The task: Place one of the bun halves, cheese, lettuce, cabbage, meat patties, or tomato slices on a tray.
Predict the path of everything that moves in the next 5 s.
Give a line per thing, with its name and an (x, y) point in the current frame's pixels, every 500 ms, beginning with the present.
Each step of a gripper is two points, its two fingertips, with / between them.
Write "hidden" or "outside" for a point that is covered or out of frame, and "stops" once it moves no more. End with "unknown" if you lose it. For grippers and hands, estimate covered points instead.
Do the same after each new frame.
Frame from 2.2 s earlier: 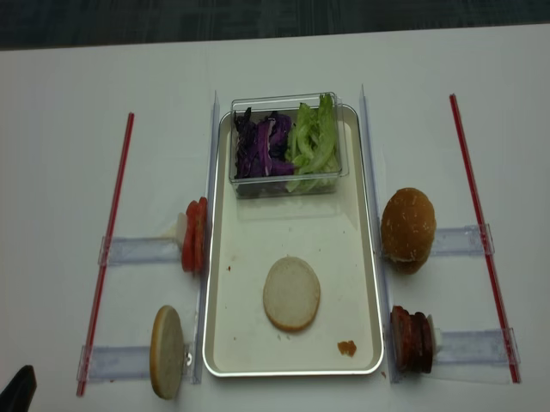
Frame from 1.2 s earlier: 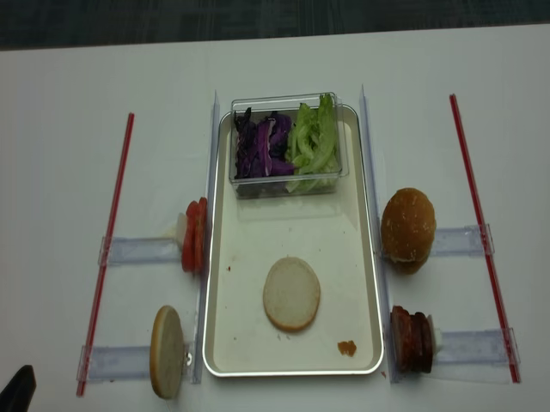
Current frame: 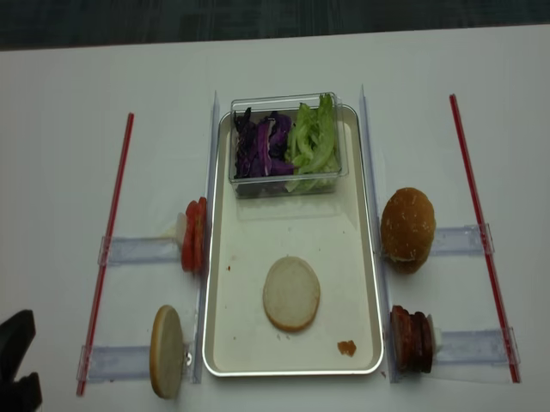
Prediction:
black robot gripper: (32, 312)/(26, 310) (36, 261)/(31, 257) (40, 229)/(34, 225) (92, 213)/(86, 211) (143, 197)/(137, 197) (187, 191)/(175, 190) (207, 206)/(185, 206) (216, 219)/(189, 219) (220, 223)/(192, 223) (218, 223)/(190, 224) (219, 228)/(191, 228)

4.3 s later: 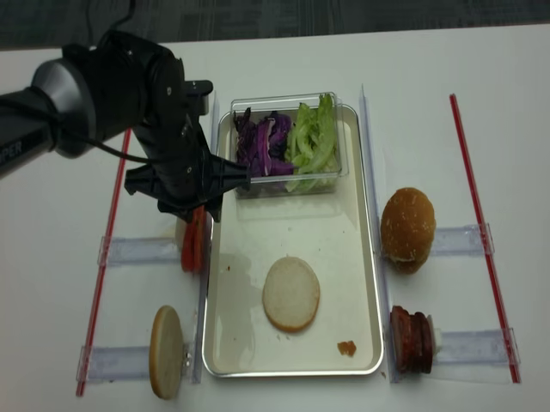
red tomato slices: (199, 235) (199, 235) (199, 235) (199, 235) (199, 235) (198, 235) (198, 235) (198, 235) (196, 226) (193, 215) (195, 210)
black robot gripper: (217, 221)/(190, 222) (218, 226)/(191, 227) (219, 231)/(192, 231) (216, 234)/(193, 233) (207, 234)/(194, 233) (202, 233)/(194, 233) (201, 233)/(194, 233) (201, 233)/(194, 233) (198, 223)/(191, 222) (194, 210)/(188, 211) (195, 203)/(189, 204)

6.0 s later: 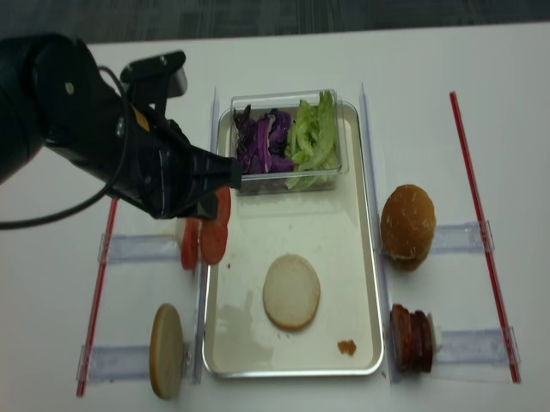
red tomato slices: (216, 221) (232, 220) (248, 220) (265, 217) (276, 241) (282, 260) (292, 274) (290, 270) (290, 276) (291, 277) (293, 281)
black robot gripper: (217, 210)/(210, 215) (232, 212)/(226, 216) (248, 213)/(242, 218) (264, 212)/(258, 217) (275, 234)/(269, 239) (281, 253)/(275, 258) (291, 266)/(285, 271) (288, 263)/(283, 268) (288, 269)/(283, 273) (289, 269)/(284, 274) (292, 273)/(286, 277)

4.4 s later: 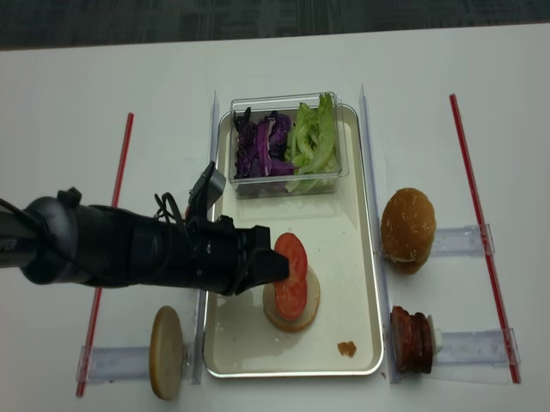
red tomato slices: (290, 276) (293, 281) (295, 283) (295, 284) (291, 287) (288, 288) stops
black robot gripper: (289, 269)/(284, 273) (292, 272)/(286, 277) (294, 274)/(288, 279) (295, 275)/(288, 280) (300, 270)/(282, 282) (301, 269)/(275, 285) (298, 265)/(273, 282) (294, 258)/(269, 275) (292, 239)/(266, 254) (277, 221)/(248, 232) (248, 214)/(218, 220)

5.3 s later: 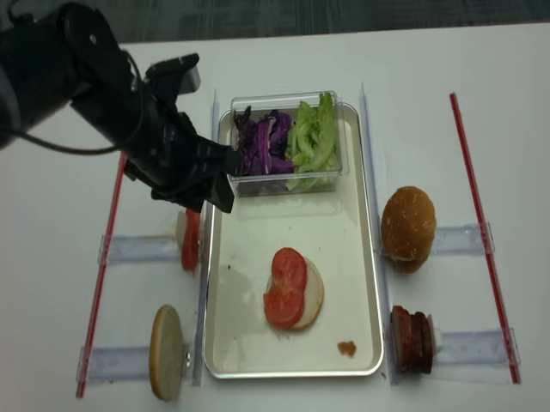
black robot gripper: (230, 209)/(199, 212) (193, 212)/(161, 213) (156, 213)/(121, 215) (122, 215)/(86, 215) (102, 212)/(64, 211) (92, 225)/(52, 225) (82, 264)/(42, 265) (73, 310)/(36, 301) (65, 330)/(32, 310) (49, 333)/(15, 315) (31, 341)/(0, 327)

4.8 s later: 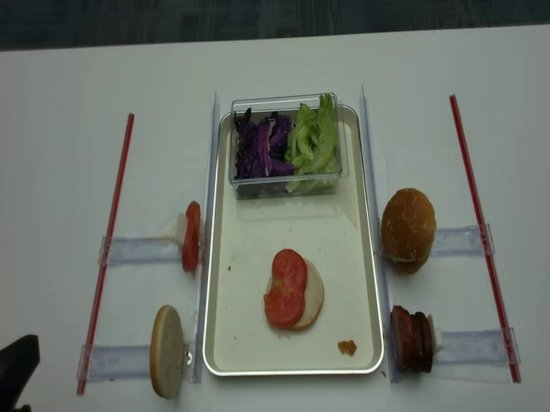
black robot gripper: (36, 336)/(0, 321) (21, 350)/(0, 340) (10, 365)/(0, 356) (20, 375)/(0, 367) (39, 373)/(0, 366) (46, 372)/(0, 366) (49, 368)/(1, 362) (46, 369)/(0, 365) (40, 369)/(25, 367) (39, 368)/(33, 367) (39, 367)/(33, 367)

